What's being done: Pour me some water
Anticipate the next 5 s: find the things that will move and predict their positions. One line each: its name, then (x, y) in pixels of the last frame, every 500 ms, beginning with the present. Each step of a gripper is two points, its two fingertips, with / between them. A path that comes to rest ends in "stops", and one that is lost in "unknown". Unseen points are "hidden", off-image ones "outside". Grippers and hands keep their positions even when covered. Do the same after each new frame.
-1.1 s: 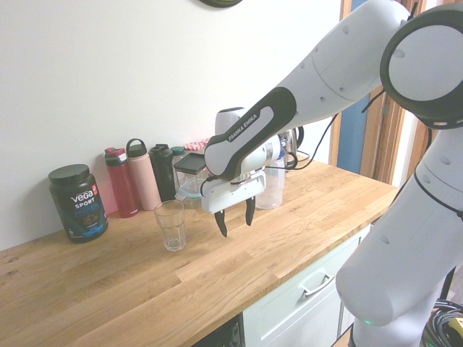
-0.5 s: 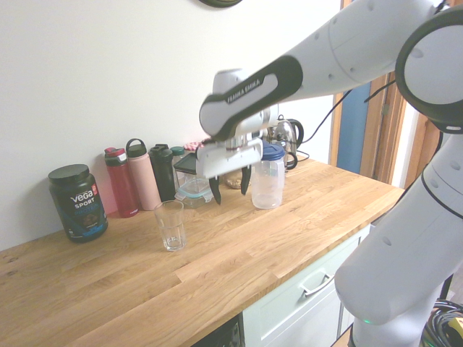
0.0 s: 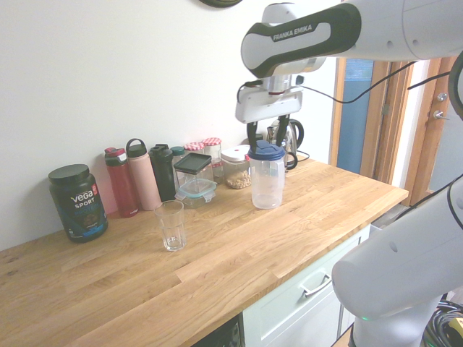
clear plastic pitcher with blue lid: (267, 176) (267, 176) (267, 176) (267, 176) (265, 174) (261, 169) (252, 156) (237, 151) (215, 163) (215, 163) (207, 169)
robot gripper with black fingers: (254, 152)/(278, 146) (279, 157)/(300, 150) (273, 180)/(292, 172) (271, 181)/(286, 175) (272, 177)/(282, 173) (271, 173)/(275, 170) (267, 153)/(271, 151) (257, 143)/(259, 141) (236, 150)/(238, 147) (231, 146)/(232, 143) (218, 152)/(220, 149)

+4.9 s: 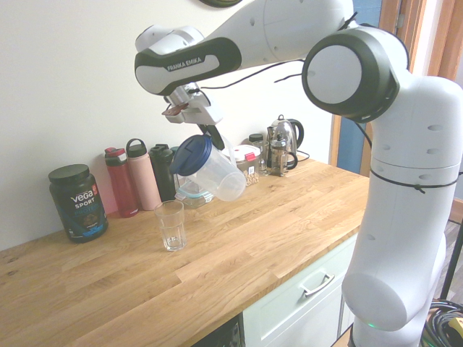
clear plastic pitcher with blue lid: (208, 168) (203, 174) (200, 178) (202, 178) (210, 158) (234, 144) (265, 143) (276, 152) (279, 163) (279, 171) (279, 176)
robot gripper with black fingers: (221, 150)/(222, 147) (211, 157)/(213, 154) (209, 162)/(210, 159) (210, 162)/(211, 159) (225, 142)/(226, 139) (254, 130)/(255, 128) (284, 134)/(287, 132) (291, 150)/(296, 149) (291, 165)/(296, 164) (291, 172)/(296, 171) (290, 178)/(298, 175)

